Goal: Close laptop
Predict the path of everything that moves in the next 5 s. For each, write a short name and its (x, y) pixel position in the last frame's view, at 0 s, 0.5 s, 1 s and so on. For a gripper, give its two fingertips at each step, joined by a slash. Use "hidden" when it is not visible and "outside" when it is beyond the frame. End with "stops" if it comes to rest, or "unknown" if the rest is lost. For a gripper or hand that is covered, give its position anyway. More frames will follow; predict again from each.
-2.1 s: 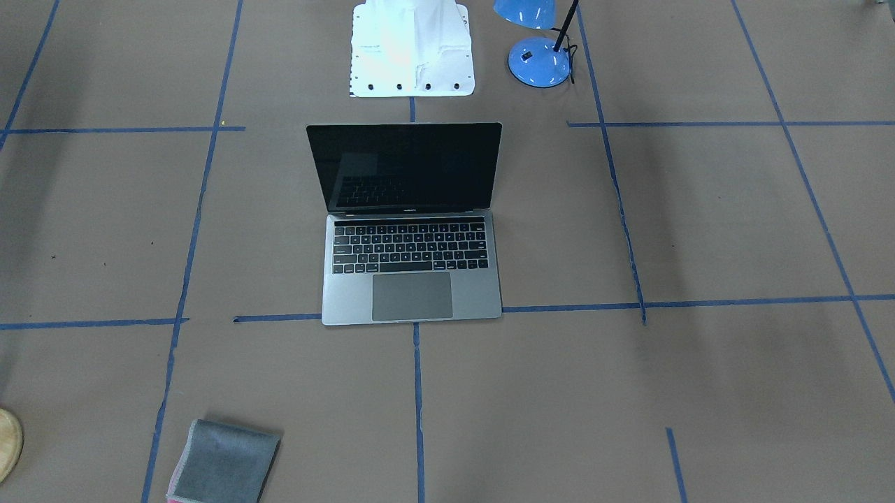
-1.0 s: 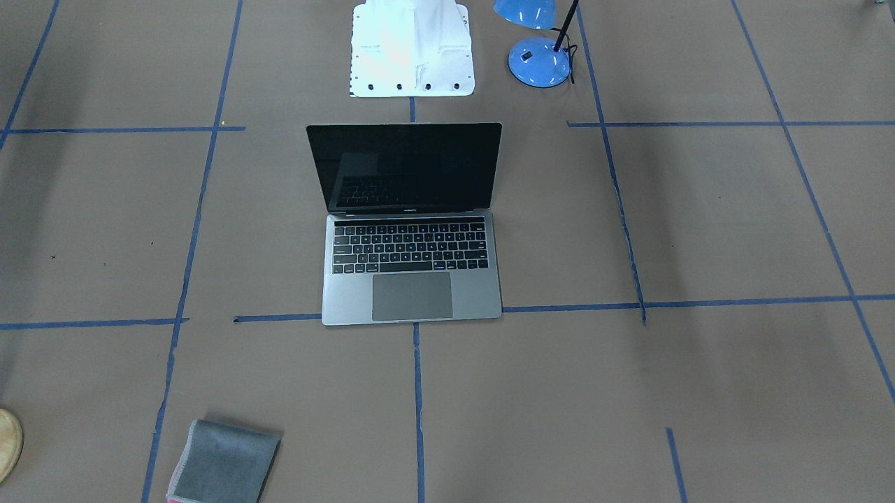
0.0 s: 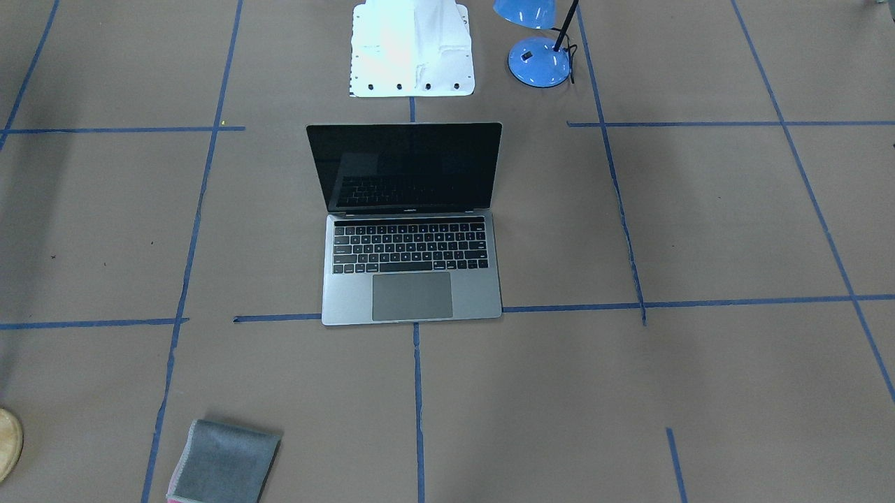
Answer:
silver laptop: (408, 225) (408, 225) (408, 225) (408, 225) (408, 225) (408, 225) (408, 225) (409, 233) (409, 247) (410, 261) (411, 266)
robot's left gripper: outside (800, 108)/(750, 100) (634, 77)/(606, 70) (522, 57)/(521, 56) (467, 49)/(466, 49) (457, 75)/(456, 75) (447, 106)/(447, 106) (447, 145)/(447, 145) (450, 182)/(449, 182) (454, 231)/(453, 231) (460, 265)/(460, 265)
robot's right gripper: outside outside (8, 127)/outside (177, 141)/(177, 141) (303, 132)/(303, 132) (351, 134)/(351, 134) (353, 139)/(353, 139) (351, 154)/(351, 154) (357, 202)/(357, 202) (362, 246)/(362, 246) (365, 271)/(365, 271)

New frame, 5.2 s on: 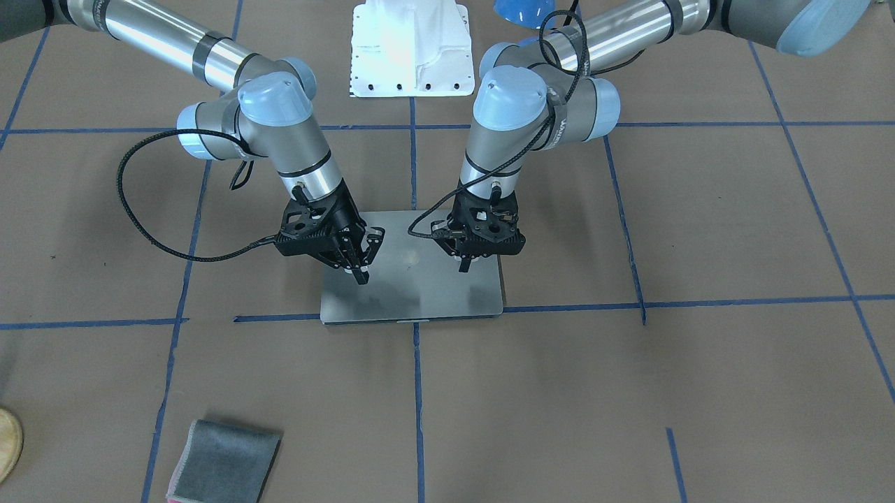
robot's left gripper: (461, 271)/(461, 271) (465, 291)/(464, 291) (469, 295)/(468, 295) (492, 296)/(465, 296) (608, 275)/(553, 274) (791, 245)/(732, 235) outside/(872, 202) outside stops
robot's right gripper: (367, 280)/(367, 280) (361, 291)/(361, 291) (350, 289)/(348, 290) (330, 277)/(293, 279) (236, 198)/(170, 203) (64, 157)/outside outside outside outside outside outside

